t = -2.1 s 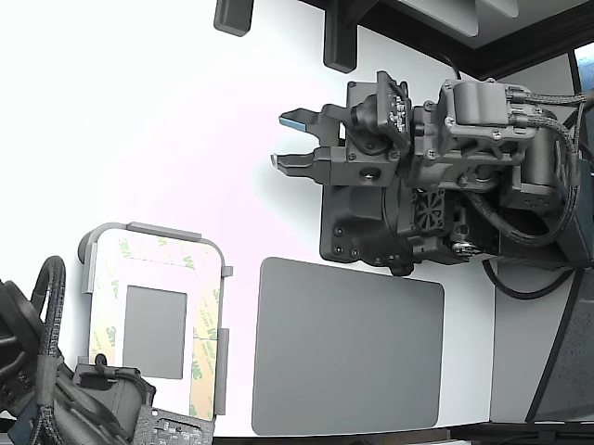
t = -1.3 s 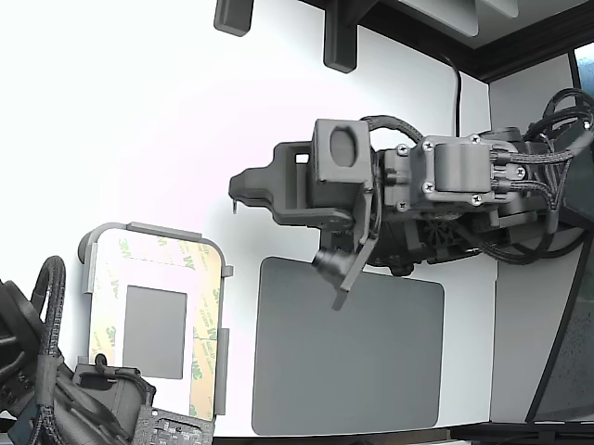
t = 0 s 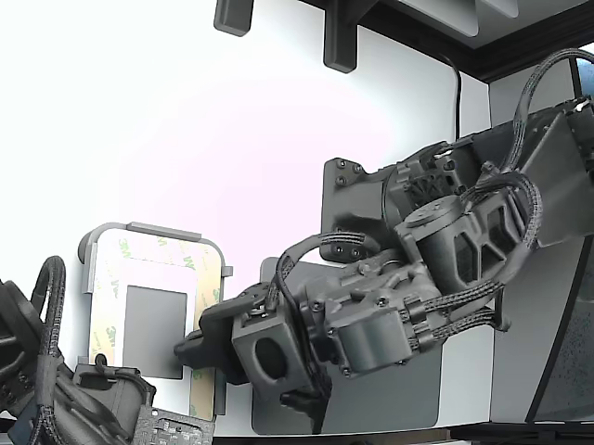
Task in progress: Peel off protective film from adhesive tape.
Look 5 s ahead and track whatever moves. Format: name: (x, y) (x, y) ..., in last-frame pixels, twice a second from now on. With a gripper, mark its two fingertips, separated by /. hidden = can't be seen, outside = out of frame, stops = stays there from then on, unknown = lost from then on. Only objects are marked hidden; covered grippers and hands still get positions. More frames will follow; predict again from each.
right gripper: (175, 350)/(181, 359) (173, 376)/(181, 385) (170, 388)/(178, 395) (166, 390)/(176, 398) (166, 395)/(176, 402) (165, 397)/(175, 404) (167, 399)/(176, 405) stops

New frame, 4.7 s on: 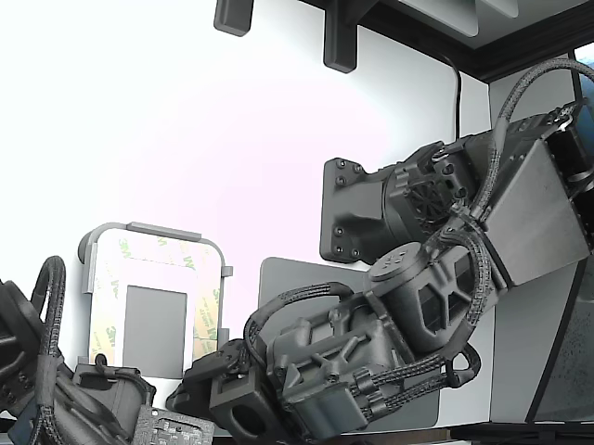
right gripper: (166, 402)/(175, 409) (168, 401)/(177, 408) (171, 403)/(180, 410) (173, 405)/(182, 412) (174, 408)/(182, 414) (173, 409)/(182, 415) (175, 407)/(183, 413) (178, 405)/(186, 412) (181, 403)/(188, 410) (181, 401)/(188, 408) (178, 399)/(185, 406)

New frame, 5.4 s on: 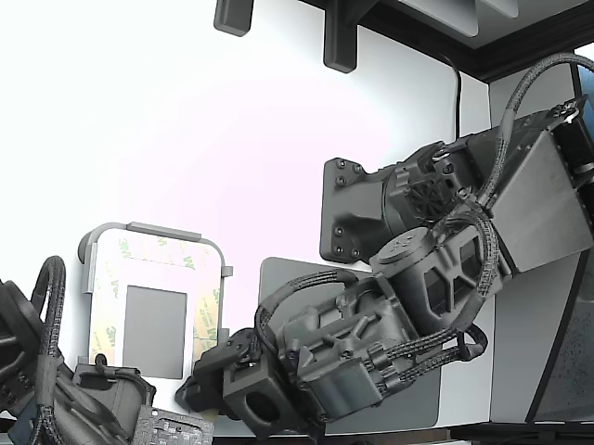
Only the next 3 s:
right gripper: (175, 397)/(182, 403) (173, 392)/(180, 399) (175, 381)/(181, 390) (200, 343)/(208, 354) (254, 248)/(264, 270) (288, 128)/(282, 177) (282, 127)/(278, 171)

